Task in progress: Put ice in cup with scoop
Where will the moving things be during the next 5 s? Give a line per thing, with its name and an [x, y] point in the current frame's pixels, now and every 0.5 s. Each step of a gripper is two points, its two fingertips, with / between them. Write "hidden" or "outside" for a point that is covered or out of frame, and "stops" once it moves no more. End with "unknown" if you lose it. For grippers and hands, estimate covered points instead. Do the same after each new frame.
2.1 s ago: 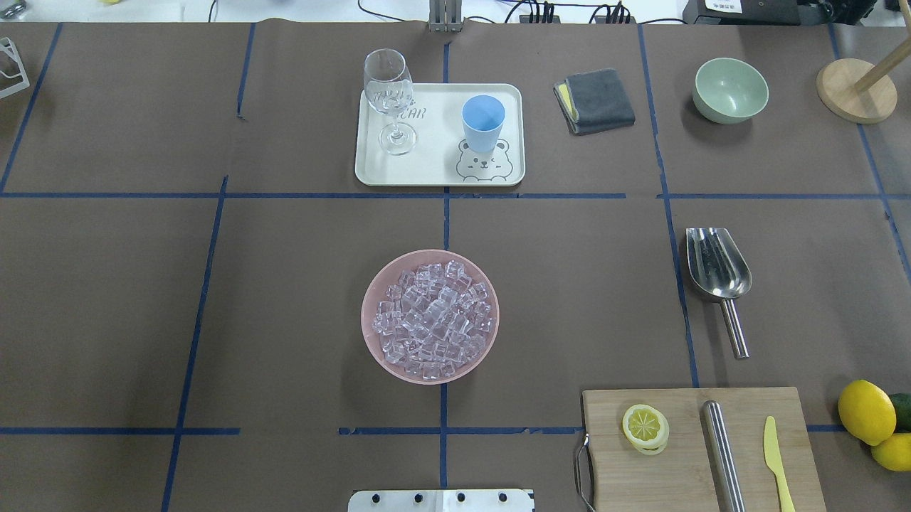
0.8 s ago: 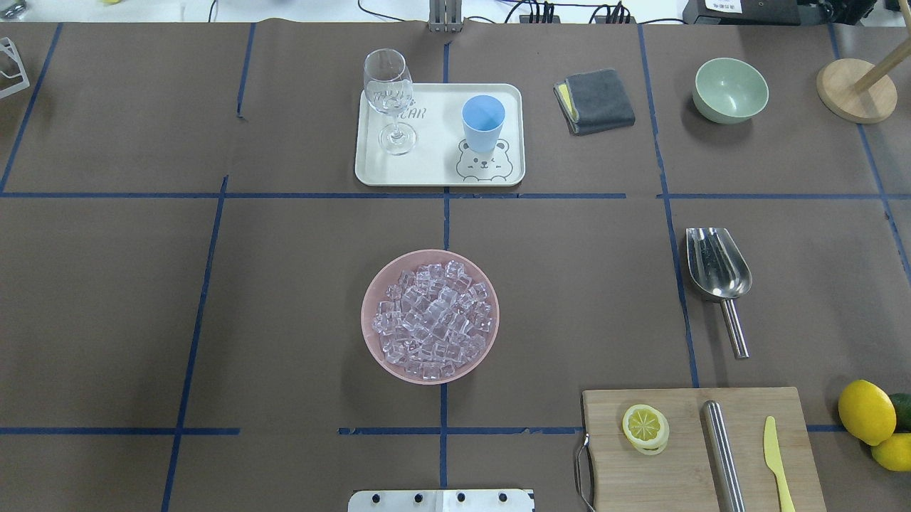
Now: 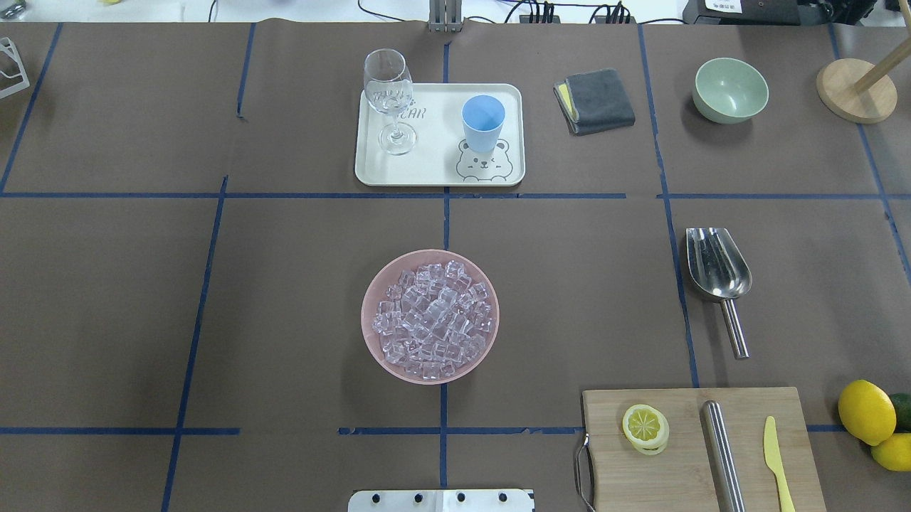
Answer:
robot's left gripper: outside outside [82, 149]/[101, 192] [207, 201]/[214, 247] [313, 264]/[315, 316] [358, 298]/[358, 351] [375, 314]/[372, 368] stops
robot's right gripper: outside outside outside outside [893, 212]/outside [830, 229]/[885, 219] [780, 255]/[838, 251] [746, 292]/[803, 292] [719, 327]/[775, 325] [717, 336]/[771, 334] [708, 341]/[753, 339]

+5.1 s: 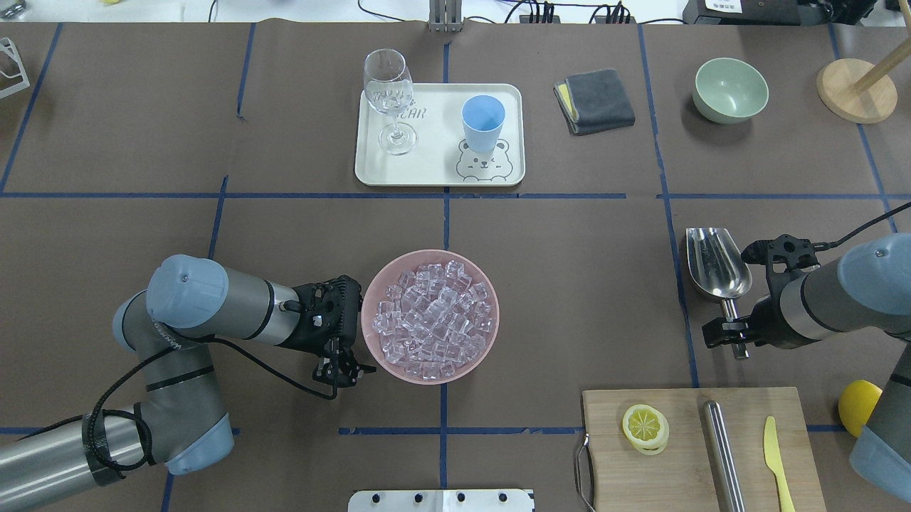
metal ice scoop: [720, 279] [720, 279] [705, 260] [680, 230] [656, 201] [587, 222] [549, 250] [506, 279] hidden hidden hidden
robot's right gripper: [708, 342]/[752, 340] [711, 347]/[747, 346] [724, 348]/[736, 347] [747, 310]/[761, 308] [700, 283]/[713, 277] [654, 294]/[664, 284] [632, 321]/[643, 308] [591, 338]/[602, 325] [553, 355]/[564, 341] [555, 389]/[566, 373] [568, 395]/[578, 380]

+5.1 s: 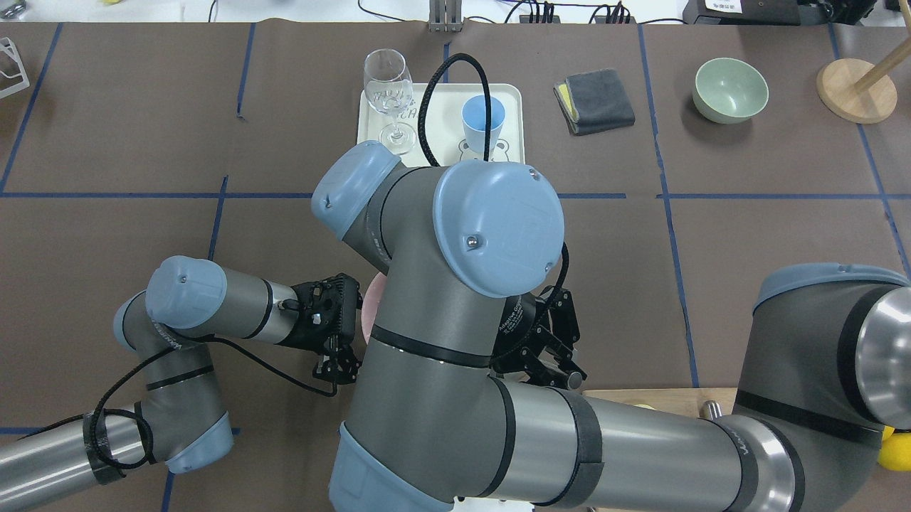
metal ice scoop: hidden hidden hidden [453, 331] [474, 338] [476, 340] [472, 328] [467, 313] [468, 274] [478, 186] [488, 98]
robot's right gripper: [568, 395]/[578, 379] [552, 384]/[560, 369] [544, 376]/[552, 362] [547, 374]/[555, 361] [559, 378]/[566, 365] [554, 380]/[561, 368] [557, 382]/[563, 369] [550, 374]/[557, 361] [561, 324]/[571, 313] [562, 253]/[575, 245] [525, 179]/[540, 173]

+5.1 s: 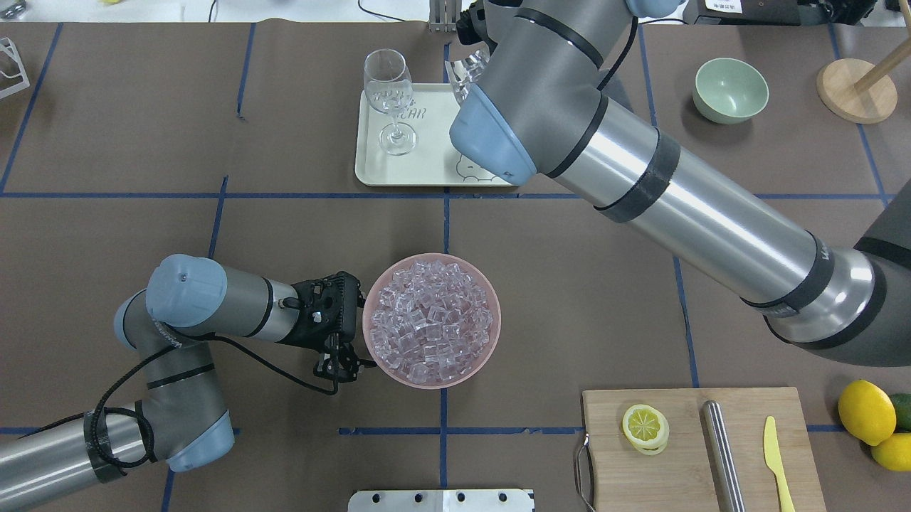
metal ice scoop: [490, 87] [501, 99] [508, 111] hidden hidden hidden hidden hidden hidden hidden hidden
robot's right gripper: [526, 177]/[540, 172] [540, 186]/[553, 181] [538, 192]/[551, 187] [535, 199]/[548, 195] [529, 194]/[542, 190] [532, 198]/[545, 194] [534, 196]/[547, 190] [537, 192]/[550, 185] [548, 185]/[561, 178] [555, 179]/[568, 172] [556, 179]/[569, 172]

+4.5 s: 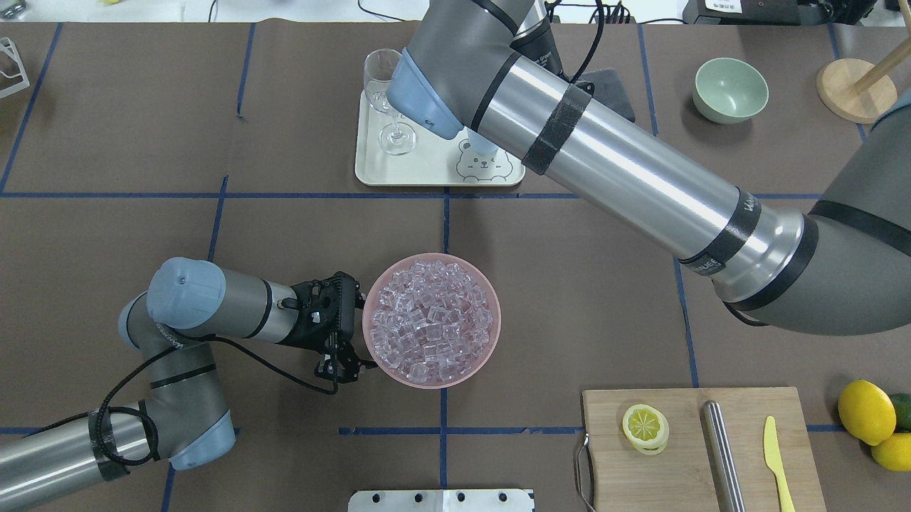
metal ice scoop: hidden hidden hidden hidden [599, 114] [668, 127] [704, 147] [728, 162] [730, 169] [729, 174] [725, 185]
robot's left gripper: [378, 310]/[377, 364] [378, 311]/[377, 364] [378, 311]/[377, 364] [377, 307]/[376, 360] [371, 294]/[371, 348] [329, 259]/[330, 312] [231, 191]/[238, 237] [96, 124]/[120, 160] outside outside outside
robot's right gripper: [555, 179]/[568, 172] [556, 179]/[569, 172] [556, 178]/[570, 171] [573, 180]/[586, 172] [647, 185]/[661, 179] [707, 220]/[721, 216] [742, 247]/[756, 243] [752, 256]/[767, 252] [757, 260]/[771, 256] [754, 263]/[768, 260] [745, 276]/[758, 273]

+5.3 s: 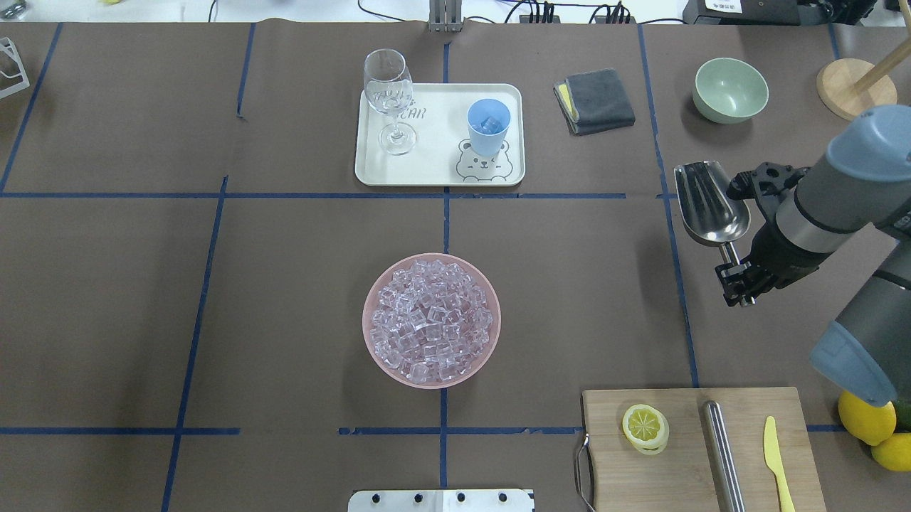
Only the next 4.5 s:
metal ice scoop: [715, 218] [715, 259] [713, 278] [713, 282] stops
robot's right gripper: [728, 299]/[741, 297] [717, 344]/[730, 343] [717, 361]/[730, 360] [718, 362]/[732, 361] [702, 355]/[748, 354] [727, 294]/[782, 292] [843, 238]/[897, 226] outside outside outside

